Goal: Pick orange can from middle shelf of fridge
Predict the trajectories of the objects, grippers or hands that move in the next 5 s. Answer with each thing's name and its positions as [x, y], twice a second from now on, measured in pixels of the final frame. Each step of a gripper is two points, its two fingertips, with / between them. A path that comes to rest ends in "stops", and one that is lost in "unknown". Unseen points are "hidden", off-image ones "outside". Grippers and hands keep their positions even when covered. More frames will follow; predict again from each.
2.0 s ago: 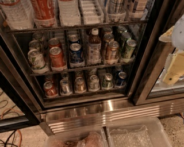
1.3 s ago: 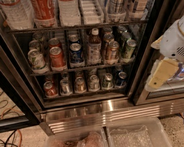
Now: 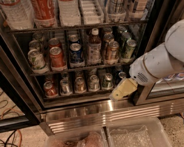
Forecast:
robot gripper with yellow fingers: [112, 98]/[131, 66] [109, 93]/[131, 63] [108, 88]/[132, 62] [106, 83]/[133, 61] [105, 79]/[135, 57] [105, 70]/[139, 50] [111, 63]/[147, 43] [108, 60]/[146, 44] [106, 59]/[145, 44] [105, 60]/[145, 47] [107, 61]/[146, 52]

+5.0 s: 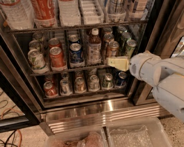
robot gripper with yellow fingers: [107, 61]/[146, 52] [104, 66]/[143, 57] [101, 65]/[139, 59] [102, 63]/[140, 59] [103, 62]/[141, 60] [101, 64]/[135, 65] [96, 63]/[131, 65] [94, 66]/[128, 67] [91, 71]/[125, 70] [89, 70]/[123, 68] [89, 71]/[123, 67]

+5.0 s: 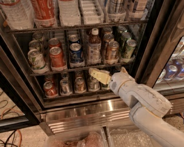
robot gripper with yellow fingers: [89, 71]/[123, 67] [89, 69]/[123, 65] [89, 67]/[124, 60] [89, 67]/[123, 57] [89, 65]/[124, 57] [95, 62]/[120, 56] [101, 58]/[116, 55] [104, 56]/[115, 54] [103, 56]/[117, 53] [102, 55]/[119, 52] [103, 53]/[120, 51]

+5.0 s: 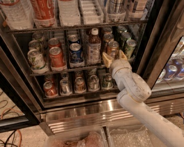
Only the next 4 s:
orange can: [112, 51] [112, 51] [111, 51] [112, 50] [113, 48] [121, 40] [122, 44] [119, 49] [118, 53]
orange can: [108, 43] [108, 43] [108, 43] [108, 43] [108, 43] [109, 46] [110, 50] stops
orange can: [106, 36] [106, 36] [106, 36] [106, 36] [106, 36] [107, 38] [108, 41] [109, 43] [109, 43]
robot gripper with yellow fingers: [103, 53]/[120, 51] [102, 51]/[120, 49] [103, 49]/[119, 47] [104, 48]/[120, 47] [106, 46]/[122, 44] [113, 38]/[131, 35] [113, 41]/[132, 39] [110, 47]/[131, 45] [109, 49]/[130, 47]

